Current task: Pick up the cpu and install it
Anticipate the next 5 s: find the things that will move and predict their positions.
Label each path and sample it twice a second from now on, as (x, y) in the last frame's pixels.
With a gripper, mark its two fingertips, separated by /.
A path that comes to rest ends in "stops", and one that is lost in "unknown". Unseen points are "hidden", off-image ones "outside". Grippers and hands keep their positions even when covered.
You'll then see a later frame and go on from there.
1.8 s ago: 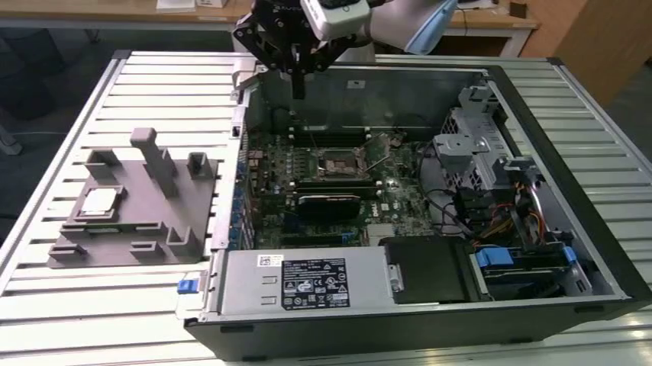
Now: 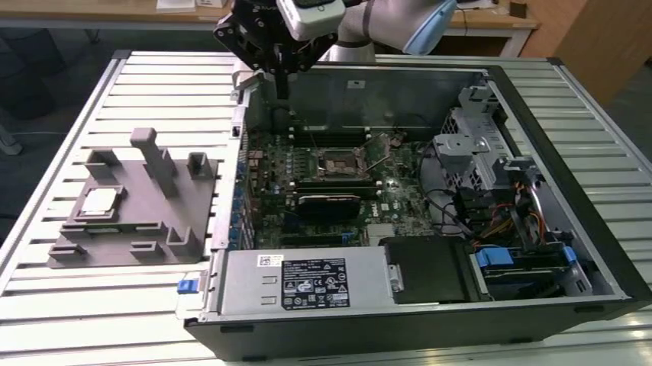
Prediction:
gripper: (285, 104)/(284, 104) (274, 104)/(274, 104) (267, 105)/(266, 105) (257, 105)/(256, 105) (246, 105)/(246, 105) (237, 105)/(237, 105) (228, 106)/(227, 105) (217, 106)/(217, 106) (207, 106)/(206, 106) (194, 106)/(193, 106) (180, 106)/(179, 106)

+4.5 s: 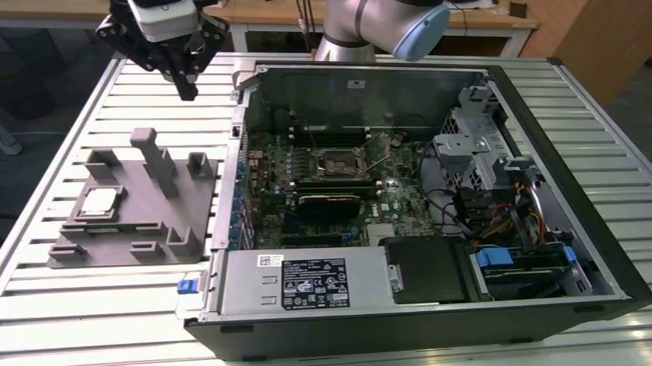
gripper: (194, 106)/(193, 106) (180, 106)/(179, 106) (167, 107)/(166, 107) (152, 107)/(152, 107) (138, 108)/(137, 108) (121, 108)/(121, 108) (107, 109)/(106, 109) (91, 109)/(90, 109) (76, 110)/(76, 110) (62, 111)/(61, 111) (47, 111)/(46, 111)

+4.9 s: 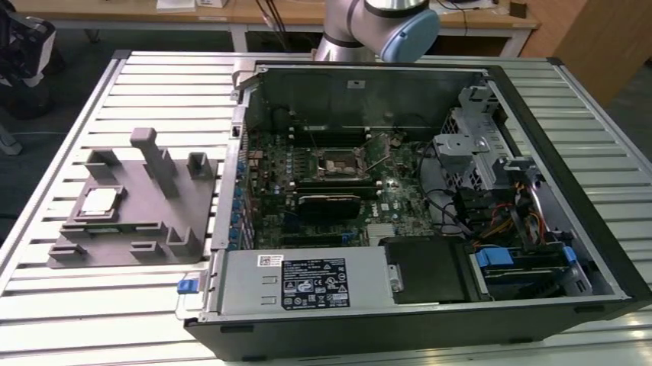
gripper: (49, 111)/(49, 111) (37, 112)/(37, 112) (24, 113)/(24, 113) (14, 113)/(13, 113) (12, 115)/(12, 115) (14, 117)/(13, 117) (18, 121)/(18, 121) (26, 126)/(26, 126) (37, 130)/(36, 130) (43, 133)/(42, 133) (48, 136)/(42, 136)

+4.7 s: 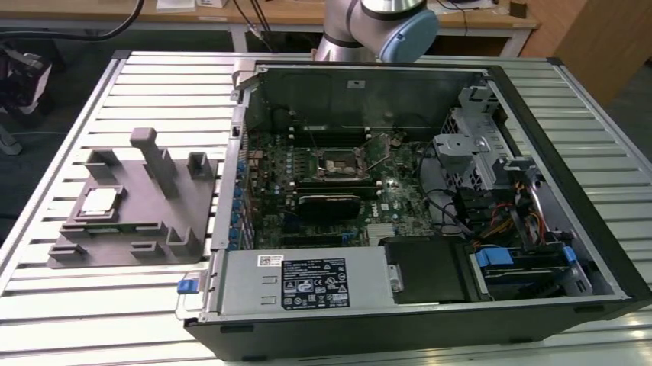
gripper: (44, 134)/(43, 134) (52, 138)/(40, 137) (61, 141)/(35, 140) (70, 145)/(32, 144) (73, 150)/(36, 149) (77, 154)/(39, 153) (81, 158)/(44, 158) (86, 162)/(49, 162) (91, 165)/(49, 167) (93, 169)/(51, 171) (97, 172)/(55, 174)

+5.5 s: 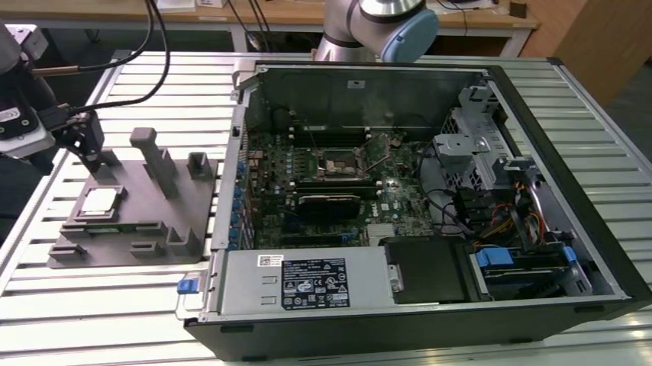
gripper: (100, 175)/(60, 178) (104, 178)/(64, 181) (107, 181)/(68, 184) (110, 185)/(71, 187) (112, 188)/(74, 190) (113, 189)/(75, 192) stops

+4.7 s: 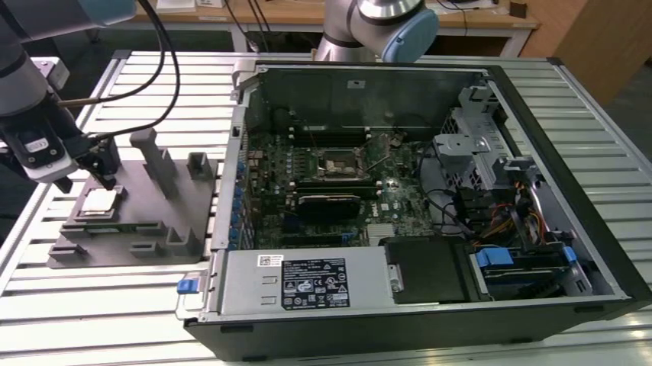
gripper: (115, 192)/(78, 195) (116, 193)/(78, 196) (116, 194)/(79, 196) (117, 195)/(80, 197) (118, 197)/(81, 199) (119, 199)/(83, 201) (120, 201)/(84, 203) (121, 202)/(85, 204) stops

